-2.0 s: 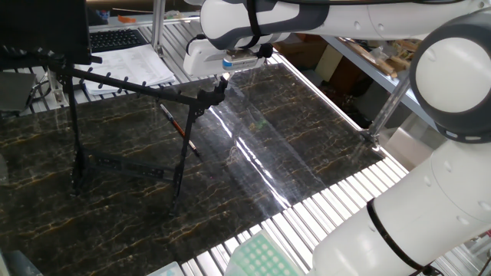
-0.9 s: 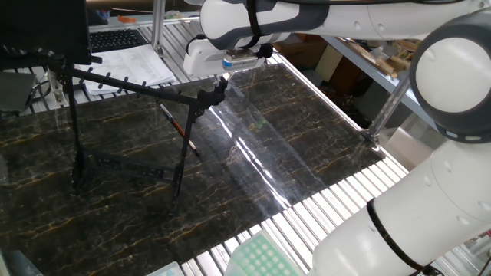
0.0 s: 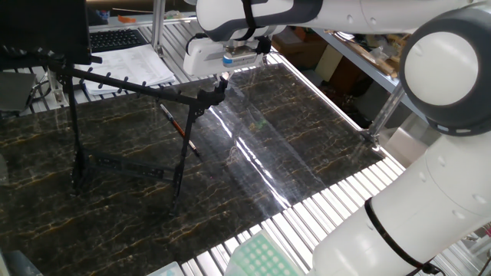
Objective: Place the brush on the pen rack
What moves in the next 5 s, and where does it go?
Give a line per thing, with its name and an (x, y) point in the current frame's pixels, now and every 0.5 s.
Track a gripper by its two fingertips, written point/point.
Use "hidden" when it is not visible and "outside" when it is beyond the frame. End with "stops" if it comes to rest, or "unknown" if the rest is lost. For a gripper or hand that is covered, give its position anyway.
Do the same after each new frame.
gripper: (218, 99)/(218, 99) (218, 99)/(218, 99) (218, 99)/(218, 99) (218, 99)/(218, 99) (219, 100)/(219, 100) (222, 101)/(222, 101) (221, 104)/(221, 104) (219, 107)/(219, 107) (218, 111)/(218, 111) (215, 112)/(215, 112) (215, 114)/(215, 114)

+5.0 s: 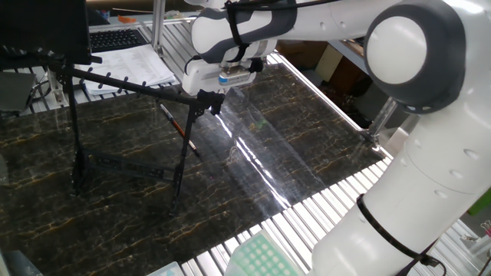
gripper: (215, 114)/(215, 114) (215, 114)/(215, 114) (215, 114)/(215, 114) (215, 114)/(215, 114) (215, 114)/(215, 114) (212, 110)/(212, 110) (204, 114)/(204, 114) (199, 113)/(199, 113) (196, 117)/(196, 117) (194, 120)/(194, 120) (193, 122)/(193, 122)

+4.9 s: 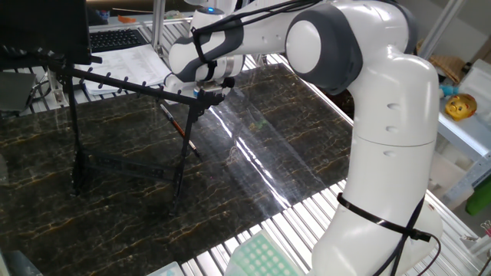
gripper: (193, 121)/(193, 121) (192, 122)/(192, 122) (192, 122)/(192, 122) (191, 122)/(191, 122) (192, 122)/(192, 122) (190, 124)/(190, 124) (186, 126)/(186, 126) (185, 128)/(185, 128) stops

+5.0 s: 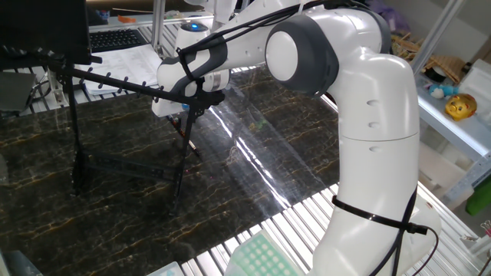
gripper: (183, 129)/(183, 129) (183, 129)/(183, 129) (194, 126)/(171, 133) (193, 128)/(171, 136) stops

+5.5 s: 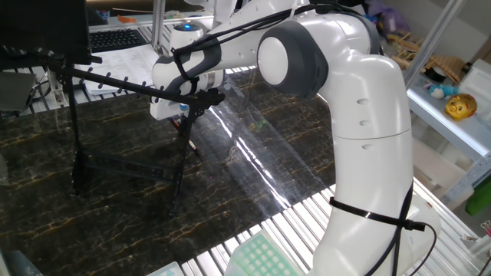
gripper: (182, 132)/(182, 132) (182, 131)/(182, 131) (182, 131)/(182, 131) (182, 131)/(182, 131) (182, 131)/(182, 131) (182, 131)/(182, 131) (182, 131)/(182, 131) (193, 128)/(171, 136) stops

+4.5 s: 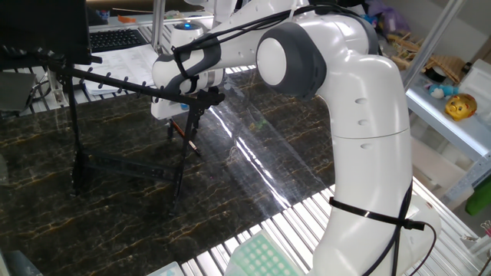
red-handled calligraphy brush: (180, 130) (180, 130) (180, 130) (181, 130) (181, 130) (181, 130) (181, 128) (180, 120) (180, 117) stops
gripper: (193, 129)/(172, 136) (193, 129)/(171, 137) (193, 129)/(171, 137) (193, 129)/(171, 137) (193, 129)/(171, 137) (193, 129)/(171, 137) (182, 132)/(182, 132) (183, 122)/(183, 123) (183, 118)/(182, 118) stops

